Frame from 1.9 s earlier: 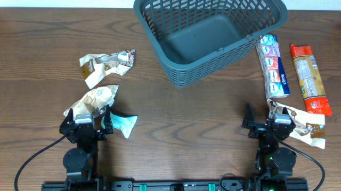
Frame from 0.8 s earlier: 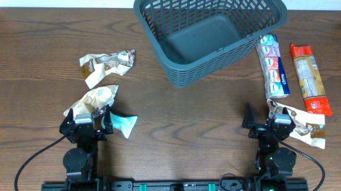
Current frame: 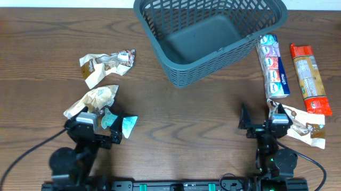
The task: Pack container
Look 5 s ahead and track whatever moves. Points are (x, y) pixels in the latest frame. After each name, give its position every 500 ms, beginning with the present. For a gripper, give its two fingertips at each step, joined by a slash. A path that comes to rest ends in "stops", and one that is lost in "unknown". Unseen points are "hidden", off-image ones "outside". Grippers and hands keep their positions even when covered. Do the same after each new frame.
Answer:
robot's left gripper: (87, 107)/(118, 113) (91, 90)/(126, 109) (124, 125)/(146, 146) (135, 136)/(151, 158) (138, 141)/(148, 155) (139, 131)/(139, 131) (147, 110)/(147, 110) (195, 116)/(196, 117) (195, 106)/(195, 107) (192, 108)/(193, 108) (192, 108)/(193, 108)
robot's right gripper: (246, 105)/(276, 104) (256, 102)/(292, 96) outside/(246, 141) outside/(250, 154) (238, 176)/(252, 116) (283, 0)/(283, 0) outside (285, 3)/(285, 3) outside outside outside

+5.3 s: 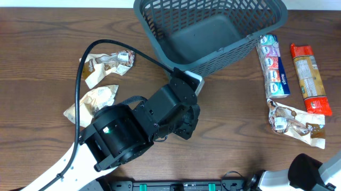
grey plastic basket: (208, 35) (208, 35) (208, 35) (208, 35) (208, 35) (208, 35) (208, 35) (208, 35) (207, 34) (209, 32) (216, 30)
robot's left gripper: (192, 108)/(193, 108) (192, 108)/(193, 108) (191, 109)/(191, 110) (188, 111)/(189, 112) (191, 106)/(191, 107) (208, 105)/(208, 105) (206, 103)/(206, 103) (192, 87)/(192, 87) (187, 78)/(188, 78) (183, 70)/(183, 70) (168, 61)/(168, 61)
robot's right gripper: outside outside outside outside outside (271, 0)/(271, 0) (252, 9)/(252, 9) (253, 19)/(253, 19) (253, 24)/(253, 24) (253, 27)/(253, 27) (251, 35)/(251, 35)

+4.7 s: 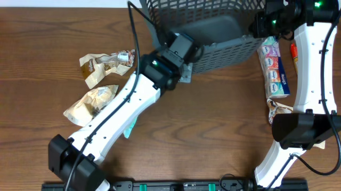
grey plastic basket: (211, 31) (218, 30) stops
robot's left gripper: (176, 66)/(177, 66) (164, 58)/(165, 58) (160, 57)/(161, 57) (150, 58)/(161, 59) (82, 71)/(123, 71) (38, 86)/(83, 79) (38, 90)/(83, 83) (30, 87)/(76, 79) (38, 86)/(81, 82) stops
robot's right gripper: (252, 30)/(252, 30) (248, 37)/(248, 37) (240, 35)/(248, 34) (235, 14)/(256, 11) (276, 16)/(311, 16) (334, 26)/outside (315, 39)/outside (292, 67)/(322, 64) (276, 71)/(302, 68) (270, 72)/(294, 69) (267, 70)/(290, 69)

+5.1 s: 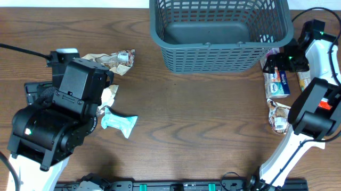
multicolour tissue pack: (273, 66) (271, 66) (287, 57) (321, 39) (322, 22) (296, 17) (270, 12) (245, 22) (243, 28) stops
robot's right gripper: (266, 70)/(289, 70) (257, 75)/(278, 75) (271, 75)/(274, 75) (326, 45)/(330, 46) outside outside (255, 1)/(260, 1) (247, 1)/(267, 1) outside (332, 23)/outside (319, 54)/outside

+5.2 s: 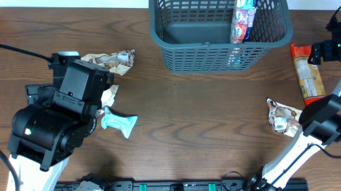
orange spaghetti packet: (311, 80) (311, 80) (311, 80) (310, 78) (310, 76) (332, 48) (318, 22) (282, 5) (259, 8) (259, 11) (253, 17)
robot's right gripper: (314, 61)/outside (307, 71)/(333, 70) (302, 76)/(327, 76) (297, 84)/(320, 86) (310, 83)/(311, 83) (337, 50)/(337, 50) outside outside outside (257, 6)/(258, 6) (247, 8)/(263, 9)

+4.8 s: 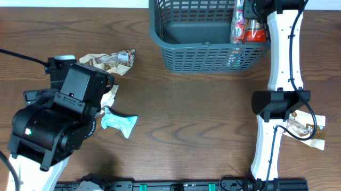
orange spaghetti packet: (256, 13) (248, 24) (245, 29) stops
robot's right gripper: (251, 11)/(258, 11) (248, 0)/(266, 1) outside outside (333, 77)/outside (303, 99)/(306, 128) (288, 108)/(290, 134) (281, 111)/(284, 136) (282, 122)/(283, 129) (290, 119)/(290, 121) outside

